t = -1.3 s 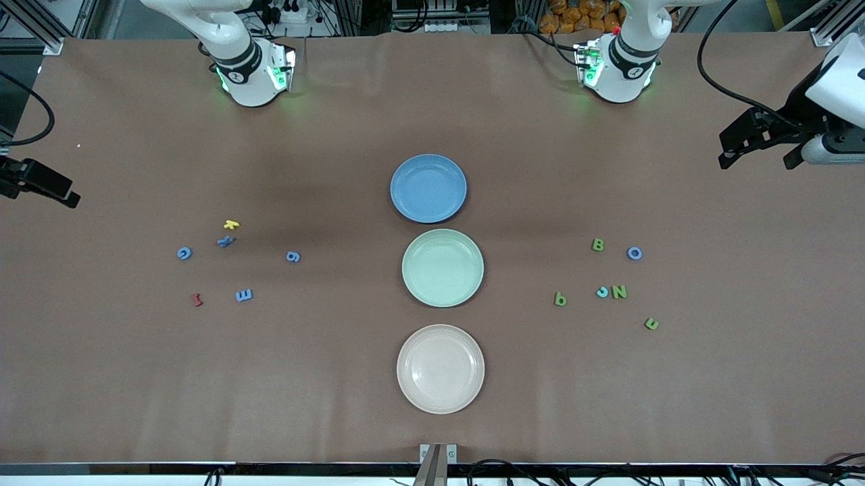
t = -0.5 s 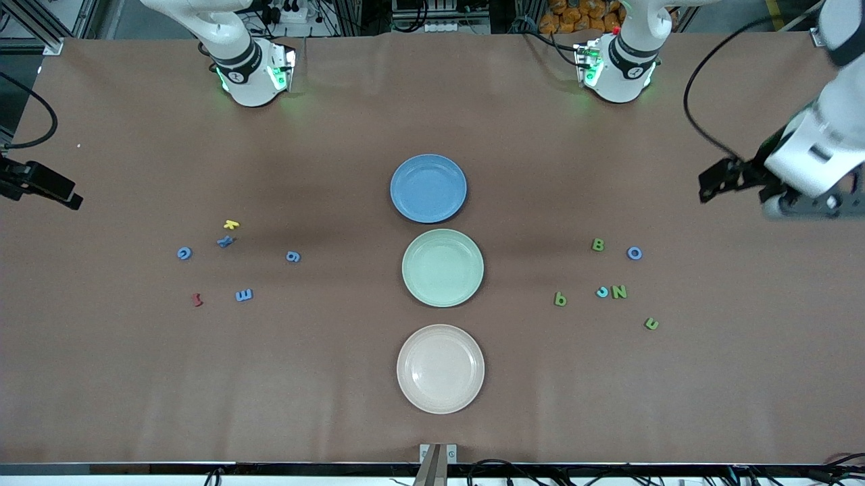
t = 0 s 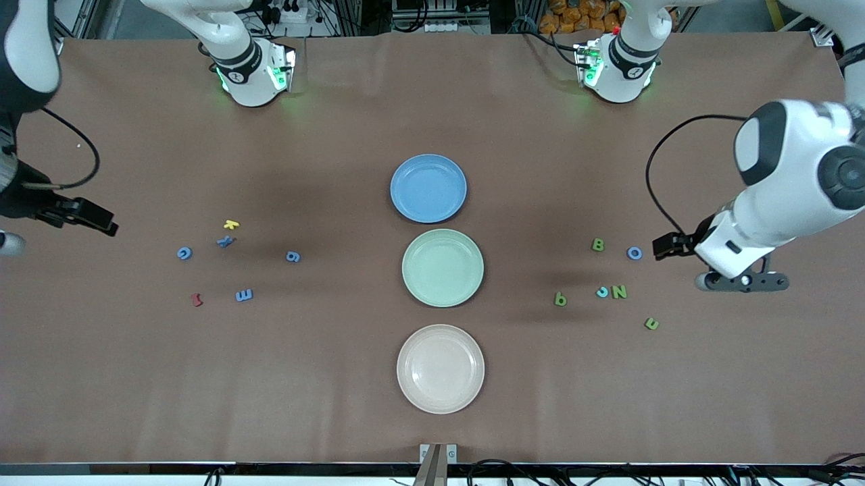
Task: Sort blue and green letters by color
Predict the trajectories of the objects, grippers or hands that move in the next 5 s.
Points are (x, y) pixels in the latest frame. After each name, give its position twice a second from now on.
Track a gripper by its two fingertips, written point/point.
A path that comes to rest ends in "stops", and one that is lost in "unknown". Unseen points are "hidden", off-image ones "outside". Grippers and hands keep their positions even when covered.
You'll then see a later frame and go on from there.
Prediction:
robot's left gripper: (659, 256)/(705, 256) (631, 284)/(671, 284) (623, 287)/(653, 286) (619, 291)/(643, 290) (615, 293)/(638, 291) (612, 294)/(634, 292) (612, 293)/(634, 292) (612, 293)/(634, 292) (611, 292)/(632, 291) stops
robot's right gripper: (65, 222)/(112, 230) (132, 247)/(168, 257) (177, 242)/(208, 253) (194, 246)/(224, 256) (207, 239)/(236, 248) (216, 234)/(242, 242) (218, 235)/(241, 242) (219, 236)/(240, 243) (219, 238)/(236, 243) (223, 239)/(233, 242) (227, 240)/(230, 240)

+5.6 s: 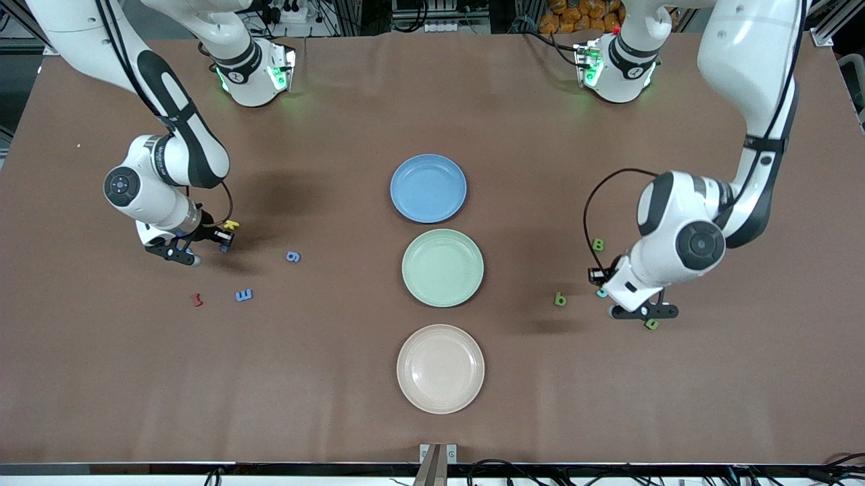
blue letter X: (226, 243) (241, 249) (308, 236) (346, 227) (381, 218) (417, 210) stops
robot's left gripper: (597, 280)/(610, 280) (535, 250)/(548, 249) (468, 227)/(481, 223) (443, 244)/(455, 240) (437, 252)/(454, 247) (469, 274)/(505, 265) (566, 289)/(606, 288) (624, 300)/(663, 310) (641, 307)/(674, 322) (635, 310)/(664, 326) (640, 314)/(661, 327)
robot's right gripper: (226, 241)/(229, 242) (237, 248)/(240, 248) (306, 238)/(309, 238) (370, 207)/(374, 207) (410, 198)/(413, 198) (401, 192)/(425, 194) (373, 193)/(408, 199) (319, 225)/(354, 235) (284, 245)/(318, 254) (259, 246)/(293, 252) (264, 250)/(297, 256)

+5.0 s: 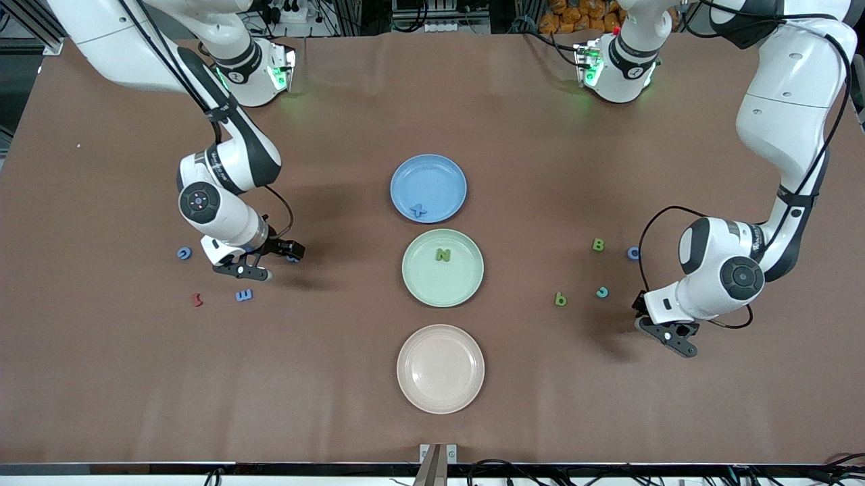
small blue letter g: (293, 257) (293, 257) (293, 257) (293, 257) (288, 258) (284, 260) (302, 252) (326, 241) hidden hidden (428, 197)
green letter u: hidden hidden hidden (592, 306) hidden hidden hidden hidden (456, 257) stops
robot's left gripper: (640, 314)/(661, 327) (647, 320)/(656, 325) (641, 323)/(650, 328) (590, 303)/(601, 306) (508, 268)/(519, 268) (466, 257)/(476, 256) (446, 253)/(457, 251) (442, 267)/(475, 260) (502, 291)/(540, 286) (534, 292)/(572, 292) (540, 296)/(572, 299)
robot's right gripper: (265, 251)/(298, 256) (271, 254)/(304, 259) (279, 253)/(305, 256) (285, 255)/(301, 257) (284, 256)/(298, 258) (278, 258)/(290, 260) (275, 258)/(288, 260) (316, 241)/(329, 243) (381, 210)/(394, 211) (416, 183)/(434, 184) (405, 189)/(440, 193)

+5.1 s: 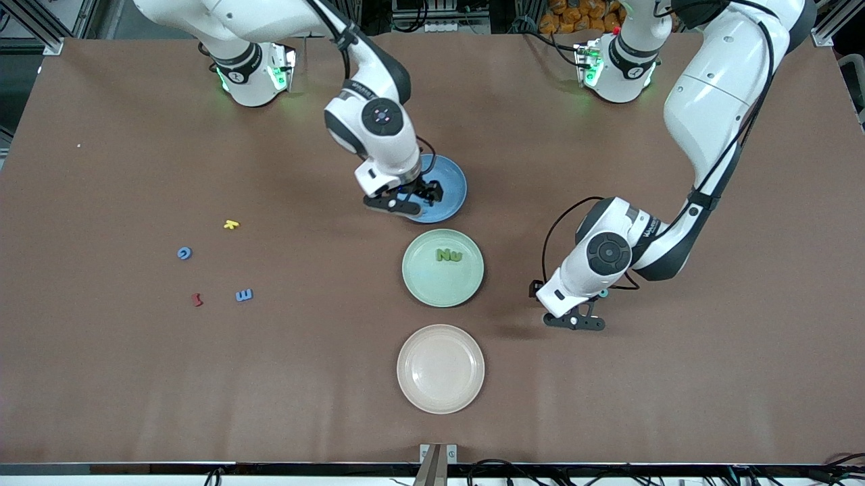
blue letter E: (243, 294) (243, 294) (243, 294) (243, 294) (243, 294) (243, 294) (244, 296) (247, 299) (256, 299) (293, 289) (363, 255)
robot's left gripper: (539, 297)/(570, 300) (547, 300)/(575, 304) (546, 298)/(570, 302) (555, 301)/(566, 302) (556, 302)/(567, 303) (522, 288)/(533, 289) (469, 262)/(479, 262) (453, 259)/(465, 257) (454, 275)/(488, 268) (516, 280)/(557, 275) (570, 272)/(611, 270)
robot's right gripper: (396, 196)/(431, 202) (336, 234)/(370, 245) (255, 266)/(283, 288) (215, 272)/(230, 303) (221, 285)/(226, 318) (233, 284)/(238, 316) (242, 293)/(245, 311) (243, 297)/(245, 308) (245, 297)/(249, 305) (282, 291)/(289, 299) (363, 252)/(373, 256)

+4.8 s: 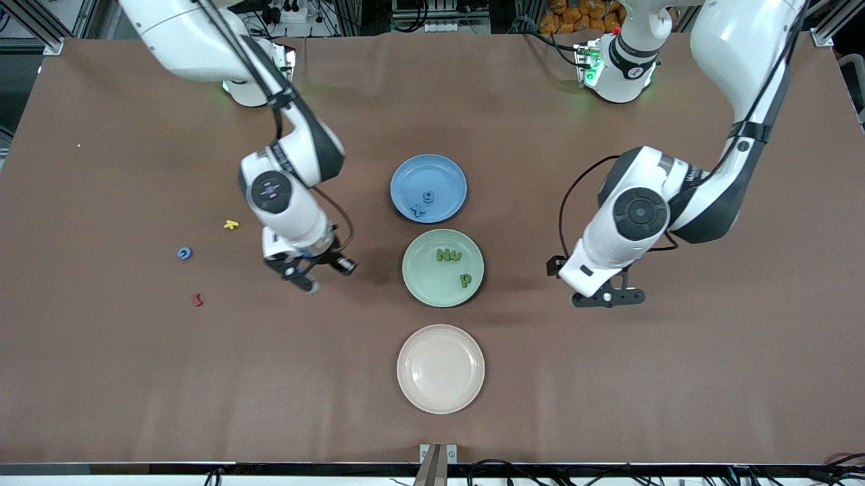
blue letter E: (347, 266) (397, 231) (430, 208) stops
robot's left gripper: (560, 274)/(602, 271) (582, 268)/(620, 267) (575, 257)/(611, 257) (573, 246)/(608, 247) (577, 242)/(612, 246) (580, 239)/(610, 244) (586, 239)/(613, 244) (590, 241)/(611, 246) (594, 244)/(604, 246) (570, 252)/(581, 253) (502, 255)/(513, 254)
robot's right gripper: (340, 265)/(349, 270) (399, 223)/(409, 226) (420, 192)/(442, 197) (398, 204)/(431, 214) (332, 241)/(367, 251) (248, 267)/(283, 277) (177, 270)/(211, 281) (143, 262)/(176, 273) (162, 251)/(192, 261) (166, 248)/(195, 258) (171, 247)/(198, 256)

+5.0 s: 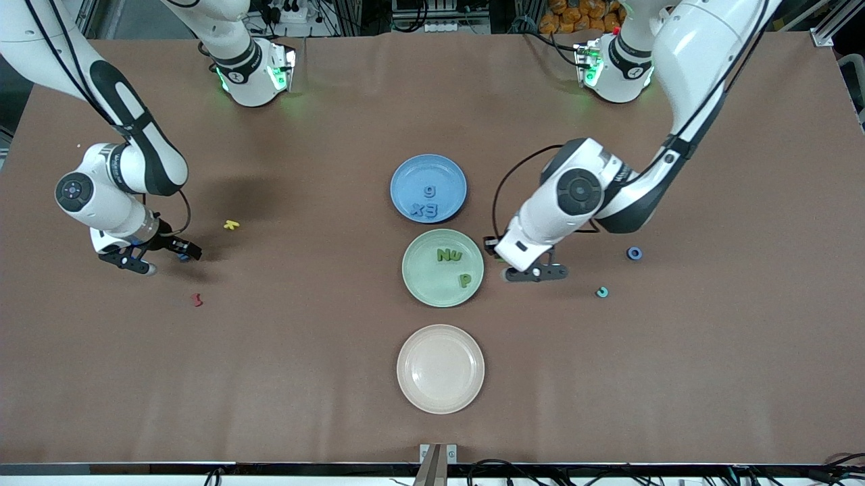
blue letter G: (184, 252) (180, 254) (182, 256) (184, 258) (303, 255) hidden hidden hidden (443, 208) stops
robot's left gripper: (498, 255)/(509, 254) (446, 248)/(457, 247) (432, 258)/(450, 255) (459, 294)/(498, 288) (527, 302)/(572, 296) (639, 267)/(688, 262) (727, 212)/(784, 210) (757, 201)/(811, 198) (754, 189)/(814, 185) stops
robot's right gripper: (172, 247)/(198, 256) (174, 252)/(187, 256) (175, 254)/(186, 257) (198, 264)/(210, 267) (290, 258)/(302, 260) (360, 231)/(373, 229) (421, 207)/(434, 205) (435, 201)/(448, 198) (407, 202)/(442, 198) (328, 242)/(364, 250) (230, 278)/(266, 288)

